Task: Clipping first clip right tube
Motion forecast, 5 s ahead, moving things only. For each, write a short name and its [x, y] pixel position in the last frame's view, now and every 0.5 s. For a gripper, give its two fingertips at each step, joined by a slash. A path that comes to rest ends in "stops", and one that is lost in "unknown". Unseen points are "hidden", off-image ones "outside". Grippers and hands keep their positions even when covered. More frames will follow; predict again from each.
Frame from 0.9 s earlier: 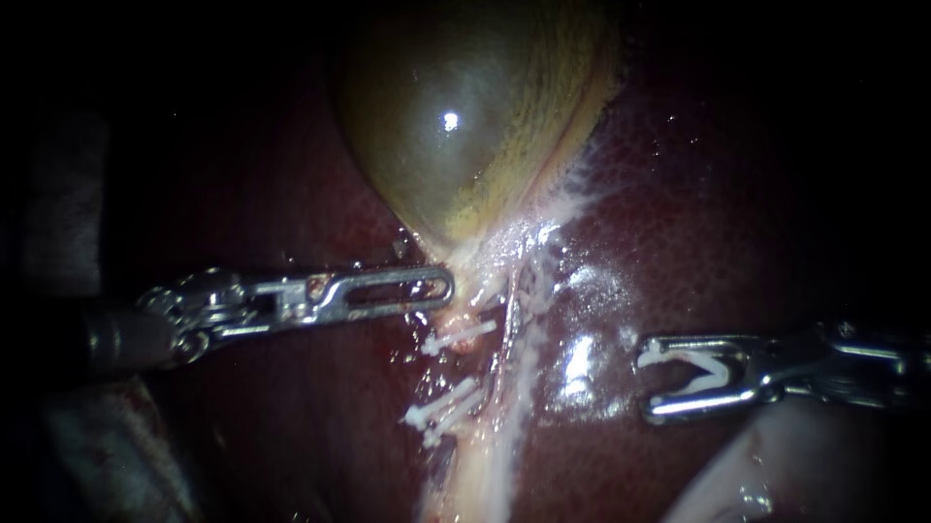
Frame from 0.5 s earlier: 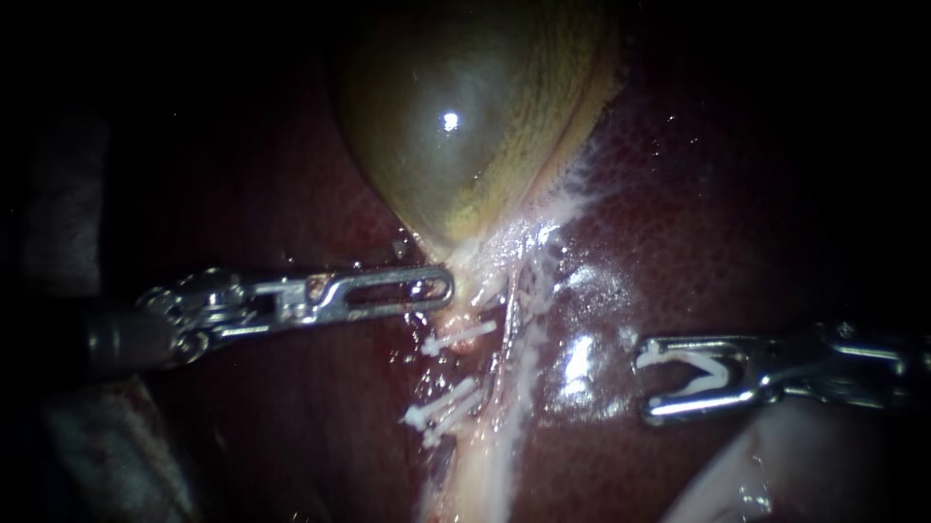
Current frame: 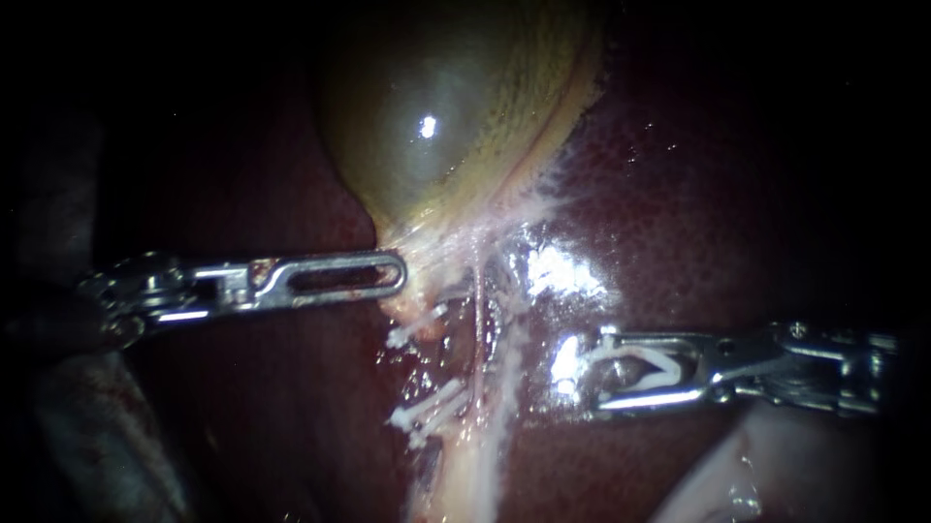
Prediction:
white surgical clip: [639, 370] [610, 366] [575, 369] [545, 371] [532, 373] [514, 376] [512, 374] [518, 369] [503, 372] [487, 377] [483, 383]
right gripper: [596, 338]/[596, 405] [570, 337]/[566, 394] [539, 344]/[529, 397] [511, 349]/[496, 400] [500, 352]/[482, 401] [486, 355]/[469, 400] [484, 354]/[469, 397] [489, 348]/[477, 392] [475, 352]/[463, 395] [459, 357]/[446, 401] [455, 366]/[441, 406]

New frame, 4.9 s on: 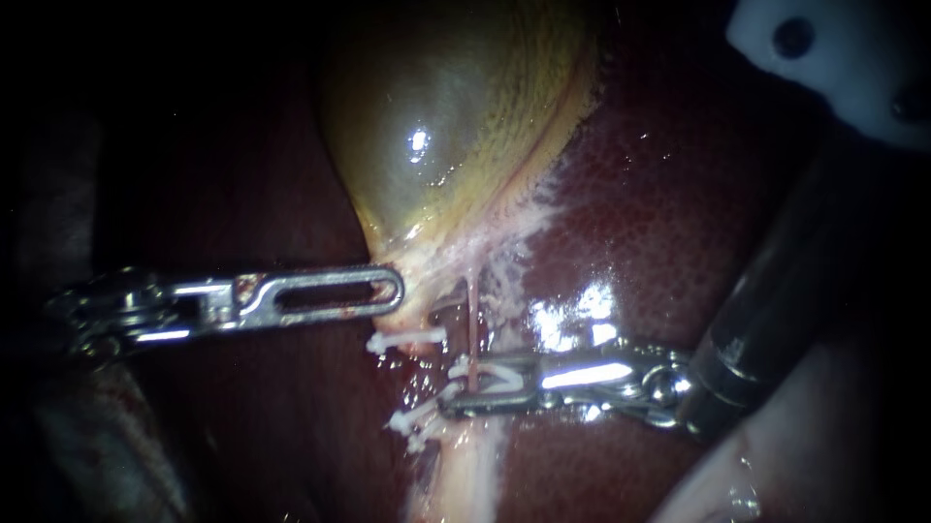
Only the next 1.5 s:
right gripper: [457, 362]/[442, 405] [446, 381]/[437, 411] [442, 392]/[437, 410] [442, 393]/[438, 407]

